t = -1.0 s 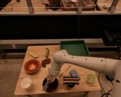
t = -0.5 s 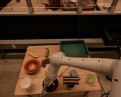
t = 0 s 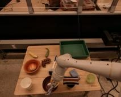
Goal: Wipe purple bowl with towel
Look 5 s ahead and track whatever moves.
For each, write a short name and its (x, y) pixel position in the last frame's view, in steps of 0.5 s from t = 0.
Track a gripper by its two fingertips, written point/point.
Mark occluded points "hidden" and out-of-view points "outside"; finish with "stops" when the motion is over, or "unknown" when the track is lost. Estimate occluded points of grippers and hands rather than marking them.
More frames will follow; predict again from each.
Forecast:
blue-grey towel: (51, 89) (52, 85) (52, 86) (52, 88) (52, 89) (47, 87) (45, 89) (49, 91) (50, 86) (45, 87) (47, 91)
robot's right gripper: (53, 86)/(52, 85) (54, 80)/(53, 80) (46, 81)/(45, 81) (48, 87)/(48, 86) (54, 85)/(53, 84) (50, 80)/(49, 79) (46, 84)/(45, 84) (51, 88)/(50, 88) (53, 82)/(52, 81) (45, 82)/(44, 81) (46, 87)/(45, 87)

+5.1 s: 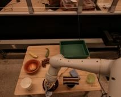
blue-grey towel: (48, 92) (54, 89) (50, 85) (46, 88) (49, 92) (54, 89) (50, 85) (48, 88) (49, 91) (50, 88) (51, 86)
robot's right gripper: (47, 88)/(46, 87) (55, 85)/(54, 85) (51, 80)/(50, 80) (44, 83)/(44, 83) (48, 89)/(47, 89) (56, 85)/(55, 84) (51, 80)/(50, 80) (47, 82)/(46, 82) (51, 87)/(50, 87) (56, 84)/(55, 84) (49, 80)/(48, 80)

